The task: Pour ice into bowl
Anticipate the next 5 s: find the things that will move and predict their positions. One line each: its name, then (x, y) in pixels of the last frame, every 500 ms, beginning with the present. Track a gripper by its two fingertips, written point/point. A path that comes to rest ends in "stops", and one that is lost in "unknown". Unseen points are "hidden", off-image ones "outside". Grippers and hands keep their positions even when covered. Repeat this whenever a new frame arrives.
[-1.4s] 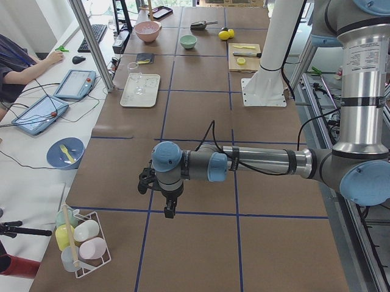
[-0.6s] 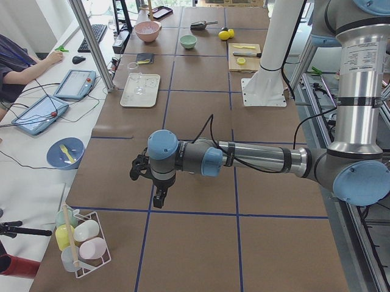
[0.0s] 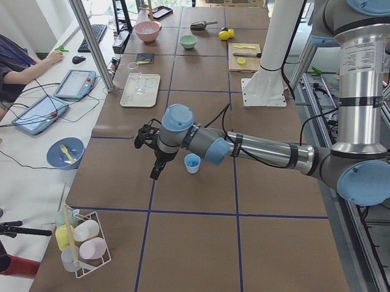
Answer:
green bowl: (188, 42) (188, 42) (188, 42) (188, 42) (189, 42) (190, 41) (189, 41) (186, 51) (186, 67) (186, 83) (186, 94)
robot's left gripper: (155, 177)/(164, 159) (181, 157)/(186, 140) (193, 152)/(196, 134) (194, 153)/(196, 136) (195, 153)/(196, 135) (199, 152)/(199, 136) (205, 153)/(204, 137) (209, 155)/(208, 139) (211, 165)/(209, 150) (210, 173)/(208, 158) (209, 178)/(207, 162)
robot's right gripper: (195, 9)/(195, 5) (192, 16)/(193, 12) (191, 31)/(192, 26) (189, 42)/(191, 37) (190, 43)/(191, 39) (192, 40)/(192, 40) (191, 38)/(191, 38) (190, 51)/(190, 51) (193, 65)/(193, 65) (193, 79)/(193, 78) (189, 93)/(190, 92)

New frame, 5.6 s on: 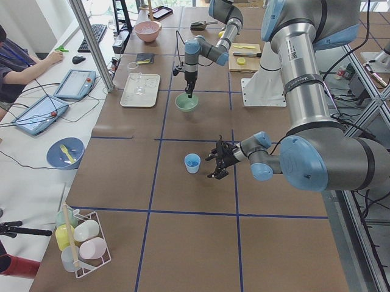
light blue cup: (193, 164) (193, 164) (193, 164) (193, 164) (193, 164) (193, 164) (192, 163) (191, 163) (188, 160) (184, 155) (181, 147)
robot's left gripper: (208, 176)/(206, 161) (207, 176)/(205, 160) (205, 175)/(204, 160) (202, 174)/(201, 159) (199, 173)/(198, 159) (196, 173)/(195, 158) (190, 170)/(189, 156) (188, 173)/(187, 159) (186, 170)/(186, 157) (181, 167)/(181, 157) (175, 153)/(177, 143)
robot's right gripper: (191, 98)/(191, 98) (191, 101)/(194, 96) (189, 99)/(194, 92) (188, 96)/(193, 89) (190, 89)/(195, 82) (194, 78)/(197, 71) (194, 74)/(197, 67) stops

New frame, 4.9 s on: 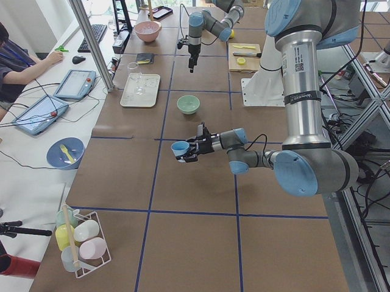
light blue cup: (181, 151) (179, 135) (178, 120) (177, 107) (182, 105) (185, 104) (185, 105) (185, 104) (185, 101) (185, 98) (186, 97)
robot's left gripper: (176, 157)/(177, 148) (174, 141)/(176, 132) (172, 123)/(175, 116) (170, 111)/(174, 106) (175, 106)/(179, 105) (178, 104)/(182, 106) (179, 101)/(183, 108) (180, 99)/(183, 108) (181, 95)/(183, 105) (181, 93)/(183, 104) (181, 91)/(183, 102)
robot's right gripper: (192, 73)/(196, 66) (193, 70)/(196, 64) (193, 68)/(196, 62) (194, 64)/(197, 58) stops

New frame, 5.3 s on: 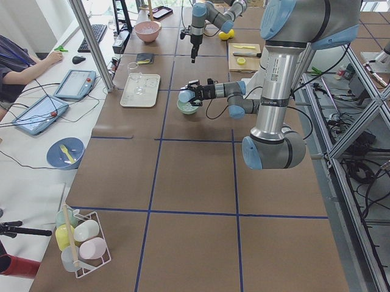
light blue cup: (186, 96) (187, 94) (188, 93) (190, 92) (191, 91) (193, 91) (192, 100) (190, 122) (188, 137) (186, 146) (186, 152)
robot's left gripper: (181, 91)/(183, 101) (181, 89)/(183, 99) (181, 90)/(184, 97) (183, 92)/(187, 94) (185, 93)/(188, 91) (187, 94)/(190, 88) (186, 105)/(189, 99) (184, 130)/(186, 122) (182, 144)/(185, 134) (181, 153)/(183, 143) (180, 161)/(182, 151)

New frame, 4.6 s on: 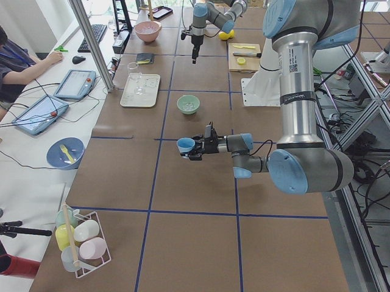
light blue cup: (186, 147) (186, 153) (186, 157) (186, 158) (187, 159) stops
robot's left gripper: (181, 154)/(182, 145) (180, 162)/(182, 151) (181, 165)/(182, 155) (182, 166)/(183, 156) (183, 169)/(185, 155) (183, 169)/(185, 155) (184, 170)/(186, 155) (185, 169)/(187, 154) (186, 166)/(189, 151) (187, 159)/(190, 144) (179, 157)/(183, 143)
robot's right gripper: (195, 64)/(197, 58) (195, 65)/(198, 58) (195, 65)/(198, 59) (195, 65)/(198, 59) (195, 64)/(198, 58) (196, 64)/(198, 58) (196, 65)/(198, 59) (197, 65)/(199, 59) (199, 67)/(201, 61) (199, 72)/(201, 66) (194, 82)/(197, 75)

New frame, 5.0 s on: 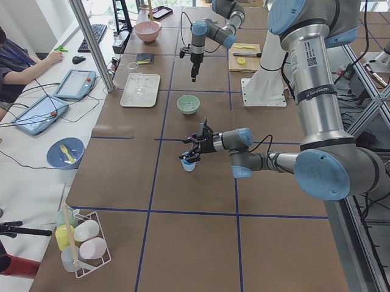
green bowl: (188, 105) (188, 105) (188, 105) (188, 105) (188, 105) (188, 99) (188, 90) (191, 72) (193, 57) (195, 43) (197, 35)
robot's left gripper: (179, 157)/(183, 143) (161, 155)/(166, 143) (143, 162)/(152, 154) (141, 171)/(153, 161) (144, 175)/(155, 164) (149, 180)/(159, 165) (155, 184)/(162, 168) (145, 188)/(154, 171) (141, 197)/(152, 179) (143, 208)/(154, 189) (145, 210)/(156, 191)
robot's right gripper: (194, 83)/(197, 76) (187, 93)/(190, 86) (184, 99)/(188, 91) (188, 102)/(191, 95) (190, 102)/(191, 99) (189, 99)/(190, 98) (190, 87)/(190, 86) (193, 68)/(193, 68) (194, 52)/(194, 52) (195, 40)/(195, 40) (198, 31)/(198, 30)

